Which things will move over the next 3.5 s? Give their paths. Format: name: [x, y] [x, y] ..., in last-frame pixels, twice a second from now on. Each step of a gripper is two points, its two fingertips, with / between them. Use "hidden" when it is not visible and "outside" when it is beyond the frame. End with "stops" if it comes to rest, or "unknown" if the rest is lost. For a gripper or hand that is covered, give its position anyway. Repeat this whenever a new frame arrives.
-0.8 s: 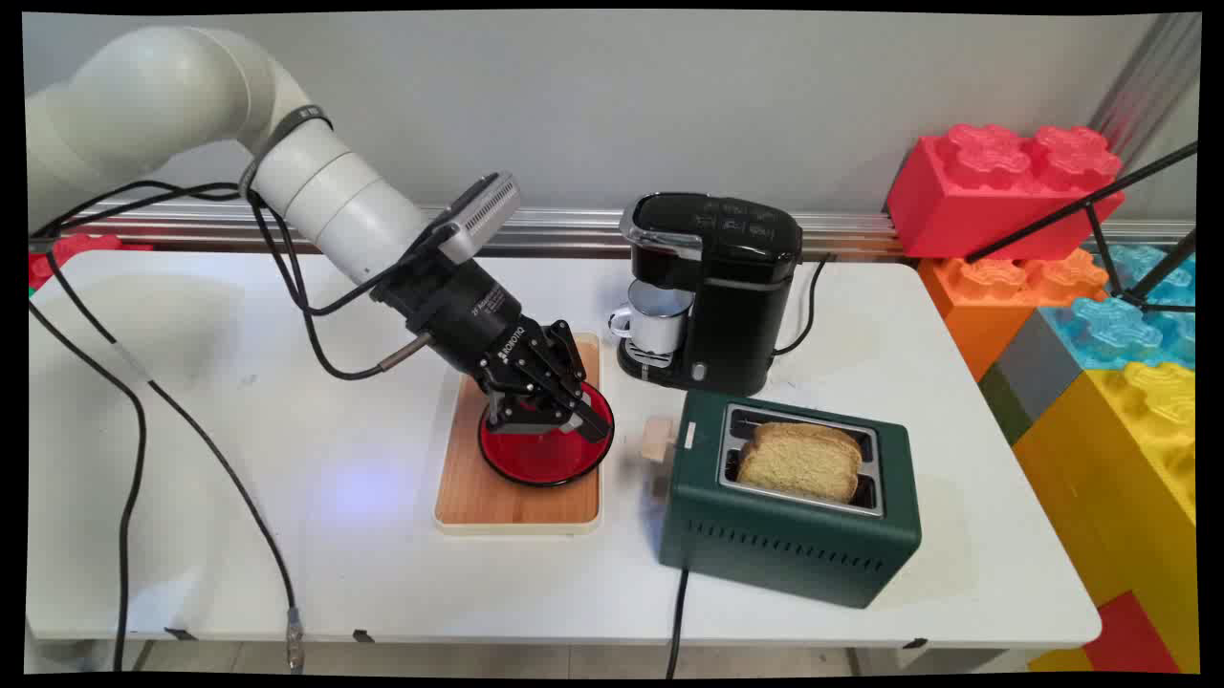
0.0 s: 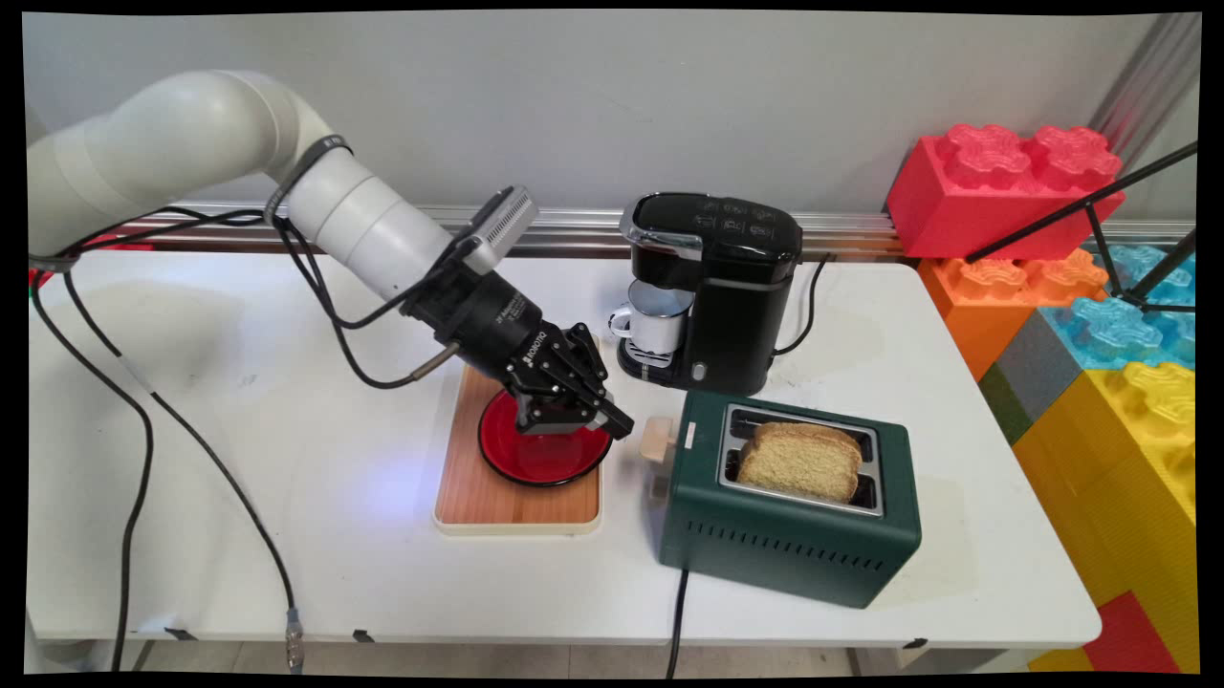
beige toaster lever: [656, 440] [656, 440] [656, 441] [654, 449] [653, 459] [652, 465] stops
slice of bread: [799, 466] [799, 466] [799, 468] [798, 474] [796, 483] [795, 488] stops
black robot gripper: [622, 434]/[629, 424] [642, 432]/[650, 421] [656, 434]/[664, 422] [658, 442]/[665, 430] [654, 451]/[662, 441] [651, 458]/[659, 448] stops

